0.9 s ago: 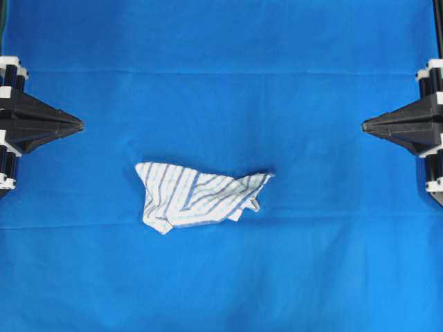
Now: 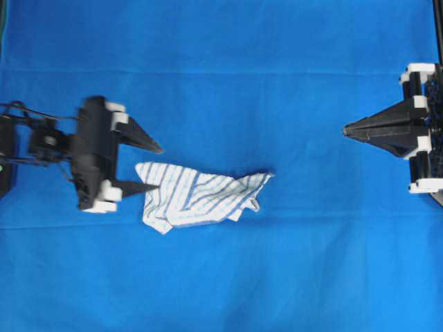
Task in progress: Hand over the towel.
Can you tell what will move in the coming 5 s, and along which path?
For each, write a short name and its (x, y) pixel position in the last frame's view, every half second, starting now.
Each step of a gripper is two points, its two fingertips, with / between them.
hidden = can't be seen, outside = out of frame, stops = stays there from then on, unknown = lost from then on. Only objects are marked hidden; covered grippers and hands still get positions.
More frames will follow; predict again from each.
white towel with blue stripes: (197, 196) (197, 196) (208, 194) (199, 140) (196, 142) (198, 143) (170, 143) (172, 143) (209, 139) (237, 129) (256, 122)
robot's left gripper: (164, 149)/(161, 191) (170, 165)/(168, 203) (176, 167)/(175, 172) (180, 113)/(180, 120) (181, 113)/(181, 120) (182, 112)/(182, 119) (182, 112)/(182, 119) (184, 113)/(183, 119) (171, 92)/(170, 145) (127, 96)/(121, 161) (126, 96)/(120, 161)
robot's right gripper: (340, 149)/(339, 133) (338, 150)/(337, 134) (337, 151)/(335, 135) (337, 151)/(335, 135) (323, 166)/(319, 123) (233, 166)/(234, 108) (166, 169)/(169, 112) (166, 154)/(167, 132) (201, 153)/(202, 130) (276, 148)/(275, 124) (252, 132)/(254, 111)

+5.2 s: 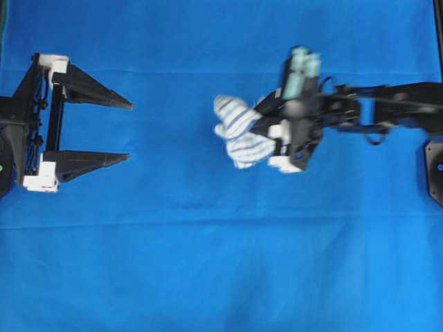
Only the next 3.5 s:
white towel with blue stripes: (244, 133) (243, 144) (244, 142) stops
robot's left gripper: (126, 96)/(120, 161) (128, 97)/(122, 161) (128, 97)/(122, 161) (128, 97)/(122, 161) (127, 93)/(122, 157) (79, 91)/(72, 155) (49, 109)/(43, 164) (48, 108)/(44, 161)
robot's right gripper: (237, 142)/(240, 123) (223, 155)/(226, 138) (228, 169)/(234, 127) (250, 154)/(253, 100) (274, 155)/(274, 96) (340, 156)/(337, 93) (383, 171)/(378, 116) (379, 176)/(375, 126)

